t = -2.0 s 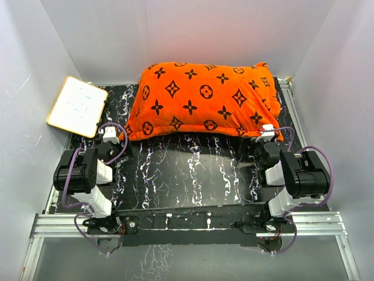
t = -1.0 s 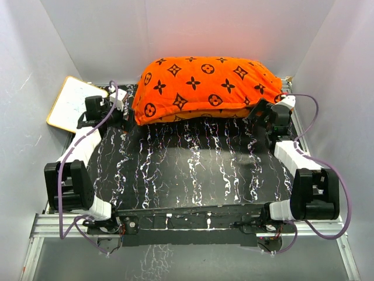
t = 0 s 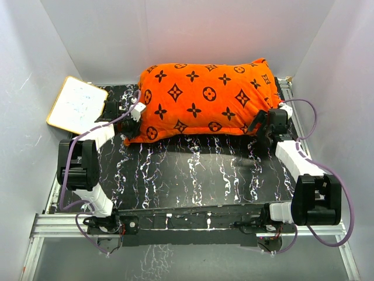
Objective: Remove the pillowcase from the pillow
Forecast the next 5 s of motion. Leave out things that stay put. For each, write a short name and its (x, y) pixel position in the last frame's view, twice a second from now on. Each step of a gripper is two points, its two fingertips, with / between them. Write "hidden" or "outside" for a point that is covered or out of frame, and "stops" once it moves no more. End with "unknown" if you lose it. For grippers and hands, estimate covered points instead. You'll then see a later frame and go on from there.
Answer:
orange patterned pillowcase: (205, 100) (205, 100) (205, 100) (204, 100) (195, 98) (183, 110) (179, 122) (175, 142) (177, 146) stops
robot's left gripper: (137, 132)/(140, 134) (128, 134)/(128, 134) (117, 133)/(124, 138) (129, 135)/(142, 144) (131, 133)/(131, 134) (114, 144)/(114, 145) (101, 105)/(102, 106) (89, 87)/(90, 87) (113, 95)/(124, 100) (128, 81)/(144, 96) (145, 119)/(150, 125)
robot's right gripper: (251, 126)/(268, 135) (234, 140)/(237, 141) (250, 124)/(266, 132) (252, 121)/(267, 132) (245, 122)/(251, 125) (231, 136)/(233, 137) (251, 127)/(252, 128) (255, 100)/(257, 100) (236, 104)/(244, 108) (238, 89)/(256, 96) (244, 135)/(259, 142)

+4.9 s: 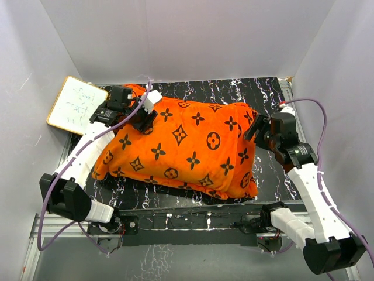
orange patterned pillowcase: (176, 146) (175, 144) (170, 143) (162, 142) (159, 143) (159, 143) (157, 143) (154, 142) (152, 141) (150, 142) (147, 145)
white pillow: hidden hidden hidden hidden hidden (160, 142) (159, 142) hidden hidden hidden (148, 145)
robot's left gripper: (145, 119)/(151, 126) (141, 126)/(146, 131) (139, 120)/(149, 132) (195, 110)/(205, 128) (206, 116)/(217, 134) (198, 119)/(205, 132) (167, 116)/(167, 117) (170, 113)/(179, 127) (187, 110)/(200, 126) (183, 116)/(193, 127) (169, 125)/(171, 127)
robot's right gripper: (245, 133)/(260, 139) (227, 138)/(243, 143) (221, 135)/(224, 136) (215, 131)/(217, 131) (216, 133)/(217, 134) (217, 135)/(218, 136) (219, 136)/(220, 136) (218, 135)/(219, 135) (201, 119)/(202, 120) (200, 125)/(201, 125) (207, 136)/(208, 136)

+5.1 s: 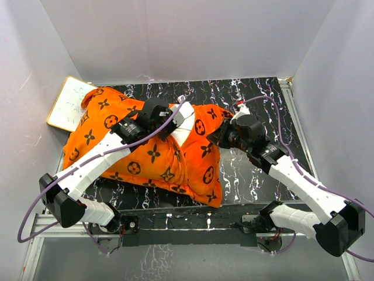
orange patterned pillowcase: (147, 146) (146, 147) (147, 147) (148, 145) (149, 142) (150, 140) (154, 137) (158, 135) (160, 134) stops
white pillow: (148, 145) (148, 146) (148, 146) (149, 143) (151, 140) (152, 138) (156, 135) (159, 132) (161, 132) stops
robot's left gripper: (169, 126)/(171, 128) (173, 134)/(174, 135) (174, 136)/(174, 136) (174, 135)/(174, 135) (170, 135)/(170, 135) (163, 121)/(170, 129) (158, 61)/(175, 76) (172, 66)/(182, 83) (172, 66)/(180, 85) (179, 73)/(182, 82) (183, 74)/(183, 74)
robot's right gripper: (208, 136)/(208, 136) (207, 126)/(221, 129) (189, 138)/(201, 138) (212, 142)/(215, 142) (222, 145)/(223, 145) (206, 90)/(208, 90) (187, 72)/(188, 72) (178, 74)/(179, 74) (176, 77)/(177, 76) (173, 78)/(174, 78) (179, 80)/(180, 80)

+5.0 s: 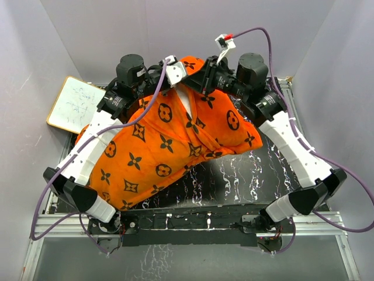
orange patterned pillowcase: (161, 133) (171, 118) (186, 96) (193, 77) (190, 73) (188, 71) (189, 71) (190, 70) (186, 71) (179, 72) (172, 73)
white pillow: (162, 131) (172, 117) (186, 95) (194, 77) (191, 76) (190, 75) (190, 75) (191, 73) (187, 74) (180, 75) (174, 76)
robot's left gripper: (184, 73)/(184, 74) (178, 62)/(179, 63) (213, 36)/(214, 37) (234, 35)/(234, 36) (196, 71)/(197, 72) (193, 64)/(194, 65) (192, 64)/(193, 65) (194, 63)/(195, 64) (194, 64)/(194, 65) (191, 67)/(194, 71) (187, 52)/(198, 65)
robot's right gripper: (180, 80)/(182, 79) (203, 85)/(211, 81) (191, 100)/(204, 96) (206, 78)/(221, 75) (211, 106)/(226, 102) (227, 82)/(247, 77) (215, 73)/(236, 62) (214, 81)/(236, 65) (209, 67)/(226, 56) (212, 58)/(214, 57) (192, 64)/(194, 63)

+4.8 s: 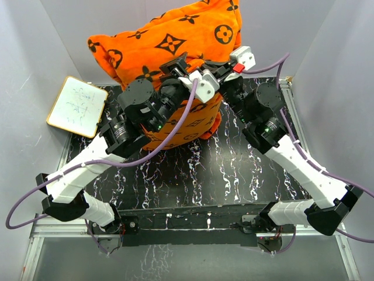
orange patterned pillowcase: (174, 73) (169, 73) (166, 73) (167, 73) (169, 73) (168, 72) (164, 71) (163, 71) (163, 72) (164, 73) (167, 75)
white pillow: (175, 76) (171, 77) (169, 77) (170, 77) (172, 77) (170, 77) (166, 76) (165, 76) (166, 77) (167, 79) (170, 80)
robot's left gripper: (188, 54)/(200, 67) (177, 52)/(188, 65) (171, 56)/(186, 77) (176, 47)/(179, 51) (173, 48)/(175, 50) (172, 50)/(173, 52) (169, 55)/(171, 57) (168, 54)/(170, 55) (180, 50)/(181, 52) (162, 39)/(164, 41) (174, 58)/(175, 60)
robot's right gripper: (197, 61)/(198, 60) (192, 65)/(193, 64) (186, 67)/(188, 66) (189, 65)/(190, 64) (200, 81)/(213, 74) (173, 88)/(190, 76) (155, 82)/(174, 70) (167, 73)/(169, 72) (190, 92)/(191, 92) (213, 124)/(214, 123) (189, 79)/(207, 67)

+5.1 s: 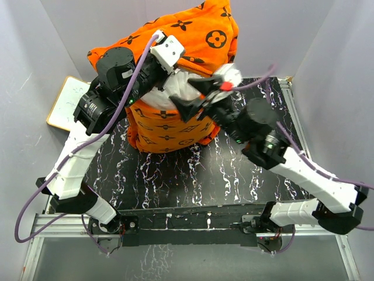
orange patterned pillowcase: (168, 76) (168, 75) (163, 74) (171, 77) (176, 77) (176, 79) (171, 81) (179, 87) (181, 86) (176, 81) (178, 81)
white pillow: (171, 81) (170, 80) (166, 79) (173, 82) (177, 83) (176, 85) (172, 88) (179, 94) (180, 93) (177, 87) (179, 86)
robot's left gripper: (175, 59)/(176, 60) (176, 59)/(178, 61) (169, 57)/(171, 59) (171, 64)/(173, 65) (166, 52)/(167, 54) (169, 48)/(171, 54) (150, 76)/(154, 81) (173, 95)/(174, 96) (177, 95)/(178, 96) (140, 84)/(159, 106) (136, 79)/(156, 102)
robot's right gripper: (169, 95)/(187, 79) (161, 88)/(187, 72) (151, 80)/(167, 70) (181, 77)/(183, 77) (192, 80)/(194, 79) (208, 89)/(210, 88) (231, 105)/(232, 105) (195, 107)/(209, 90) (161, 121)/(180, 99) (163, 99)/(165, 97) (164, 95)/(166, 94)

